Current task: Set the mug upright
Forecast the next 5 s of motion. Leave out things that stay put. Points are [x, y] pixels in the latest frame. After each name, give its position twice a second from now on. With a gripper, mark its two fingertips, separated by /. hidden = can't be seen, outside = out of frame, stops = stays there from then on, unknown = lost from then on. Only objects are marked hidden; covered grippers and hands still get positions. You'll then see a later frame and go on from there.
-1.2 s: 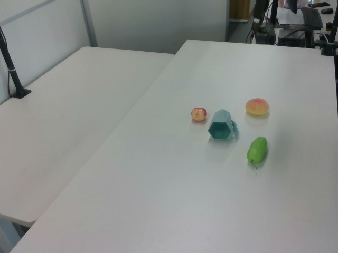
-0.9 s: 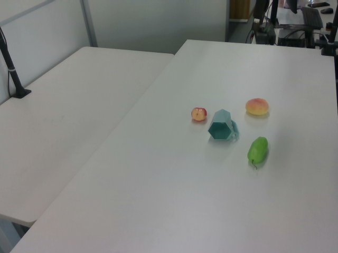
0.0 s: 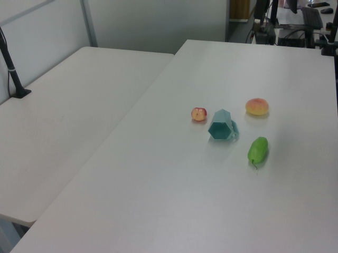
teal hexagonal mug: [223, 125] [223, 125] [223, 125] [223, 125] [223, 125] [223, 125] [223, 125] [223, 125] [222, 122] [221, 117] [219, 110]
gripper: [259, 26]/[255, 32] [265, 25]/[262, 31] [262, 24]/[261, 34] [247, 50]/[240, 66] [228, 83]/[217, 104] [227, 106]/[217, 129] [228, 110]/[220, 132] [230, 106]/[222, 127] [229, 112]/[225, 121] [226, 112]/[225, 114] [224, 103]/[222, 105]

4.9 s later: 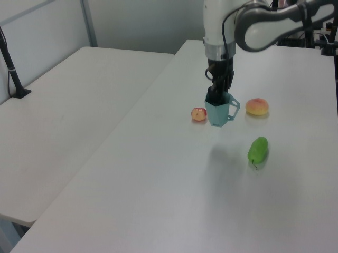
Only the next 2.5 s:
teal hexagonal mug: [220, 109] [215, 116] [208, 126] stops
gripper: [224, 103]/[222, 105] [217, 113]/[215, 115] [211, 121]/[210, 122] [213, 119]/[208, 125] [214, 90]/[204, 99] [251, 41]/[240, 48]

